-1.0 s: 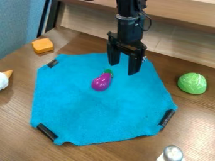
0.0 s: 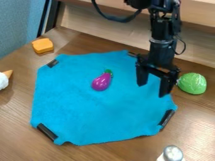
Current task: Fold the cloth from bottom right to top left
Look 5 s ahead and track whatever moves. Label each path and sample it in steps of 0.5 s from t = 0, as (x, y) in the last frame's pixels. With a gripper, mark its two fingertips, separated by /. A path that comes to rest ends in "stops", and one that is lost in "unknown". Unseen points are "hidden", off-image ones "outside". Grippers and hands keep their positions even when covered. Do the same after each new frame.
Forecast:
blue cloth: (100, 97) (100, 97) (102, 99) (104, 100) (104, 101) (104, 101) (98, 97) (94, 90) (93, 90) (93, 92) (92, 93)
purple toy eggplant: (102, 81) (102, 81) (105, 82) (110, 84) (115, 87) (119, 88) hidden hidden hidden hidden hidden
black robot gripper: (141, 85)/(163, 96) (150, 104)/(174, 117) (157, 116)/(173, 128) (156, 112)/(164, 119) (152, 103)/(157, 107) (142, 93)/(146, 93) (113, 76)/(117, 76) (92, 64)/(96, 64) (84, 65)/(93, 66) (78, 68)/(93, 71) (75, 70)/(93, 74)

